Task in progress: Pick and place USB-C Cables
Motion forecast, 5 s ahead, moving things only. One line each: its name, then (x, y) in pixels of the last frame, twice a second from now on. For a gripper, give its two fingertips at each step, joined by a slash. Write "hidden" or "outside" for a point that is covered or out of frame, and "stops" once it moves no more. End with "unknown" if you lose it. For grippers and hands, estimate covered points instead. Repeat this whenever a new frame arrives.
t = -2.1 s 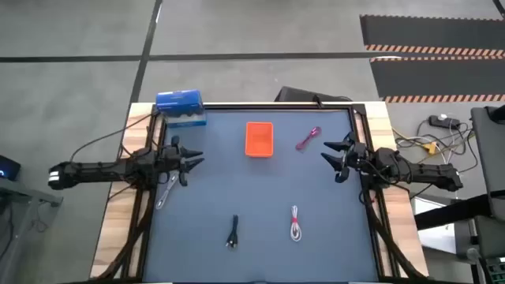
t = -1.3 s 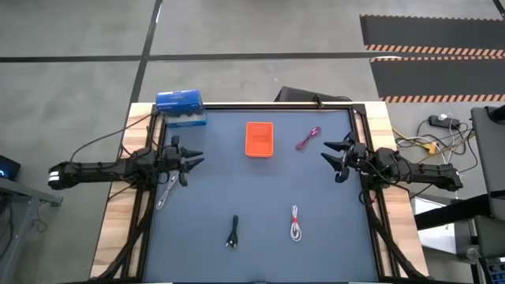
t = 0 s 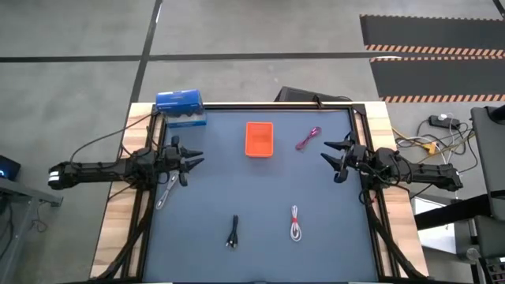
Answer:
robot's left gripper: (203, 155)/(204, 159) (203, 155)/(204, 159) (203, 154)/(204, 158) (204, 156)/(204, 160) (195, 149)/(194, 153) (190, 145)/(190, 150) (180, 139)/(179, 144) stops
robot's right gripper: (318, 156)/(321, 146) (319, 153)/(321, 147) (319, 152)/(321, 147) (321, 148)/(322, 144) (313, 154)/(313, 149) (291, 168)/(292, 161) (279, 191)/(284, 187) (284, 221)/(293, 217) (285, 234)/(295, 232) (288, 227)/(299, 226) (287, 223)/(297, 221)

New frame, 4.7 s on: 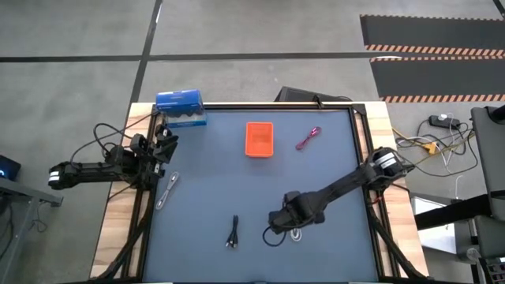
white cable with red tie: (295, 223) (295, 223) (295, 223) (292, 222) (281, 213) (269, 174) (259, 140) (258, 135) (257, 139) stops
robot's right gripper: (287, 224)/(297, 223) (288, 222)/(297, 220) (291, 222)/(295, 221) (291, 220)/(292, 220) (275, 209)/(276, 209) (257, 167)/(258, 167) (258, 133)/(259, 133) (254, 130)/(255, 130) stops

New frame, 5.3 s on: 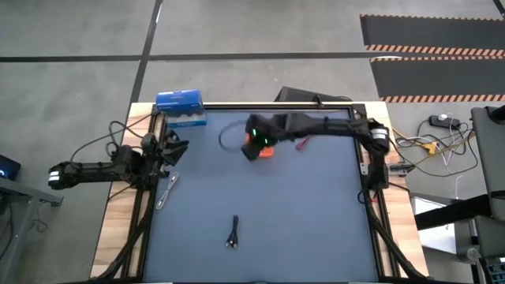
robot's left gripper: (189, 143)/(188, 147) (200, 150)/(199, 152) (211, 160)/(211, 162) (222, 165)/(222, 166) (226, 199)/(226, 199) (196, 202)/(196, 202) (179, 191)/(179, 191) (183, 190)/(183, 190) (173, 188)/(173, 188) (175, 189)/(176, 189) (172, 187)/(178, 191)
robot's right gripper: (253, 144)/(256, 140) (250, 173)/(251, 169) (264, 167)/(264, 164) (271, 154)/(271, 151) (275, 149)/(275, 145) (280, 146)/(280, 142) stops

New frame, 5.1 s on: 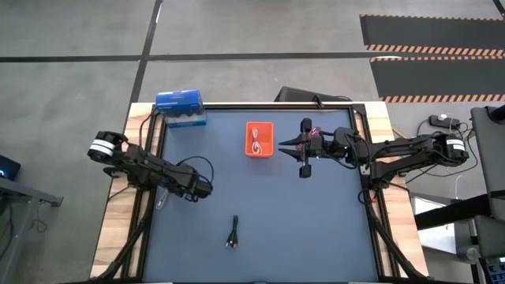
grey bundled cable: (167, 191) (167, 191) (171, 190) hidden hidden (234, 205) (236, 199) (239, 192) (240, 191) (241, 187) (243, 180)
robot's left gripper: (171, 187)/(177, 191) (172, 188)/(178, 191) (177, 188)/(178, 188) (199, 179)/(200, 179) (220, 181)/(220, 181) (239, 206)/(239, 207) (240, 201)/(240, 202) (241, 190)/(241, 191) (241, 190)/(241, 191) (241, 190)/(241, 191) (236, 184)/(236, 196)
robot's right gripper: (279, 147)/(279, 143) (279, 147)/(279, 144) (279, 148)/(279, 144) (276, 151)/(276, 148) (265, 179)/(265, 176) (256, 193)/(255, 190) (249, 202)/(245, 191) (239, 199)/(237, 187) (232, 195)/(232, 190) (232, 193)/(232, 192) (234, 191)/(234, 190)

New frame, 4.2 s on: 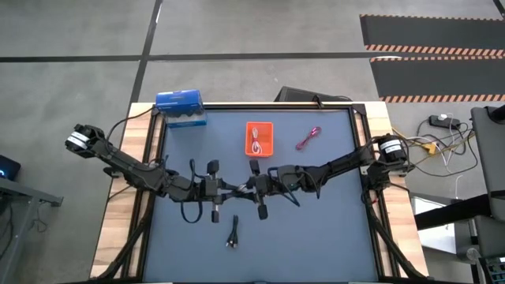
grey bundled cable: (240, 191) (242, 184) (244, 177) (246, 167) (253, 158) (252, 136) (251, 118) (253, 126) (255, 134) (257, 135) (259, 136)
robot's left gripper: (241, 190)/(241, 191) (241, 188)/(241, 193) (231, 181)/(231, 195) (221, 170)/(221, 184) (214, 156)/(218, 169) stops
robot's right gripper: (233, 194)/(232, 192) (233, 194)/(232, 193) (236, 190)/(236, 189) (245, 176)/(245, 175) (248, 158)/(249, 158) (249, 132)/(250, 132) (241, 117)/(242, 117) (248, 121)/(249, 121) (252, 131)/(252, 131) (267, 132)/(268, 132) (263, 138)/(264, 137)

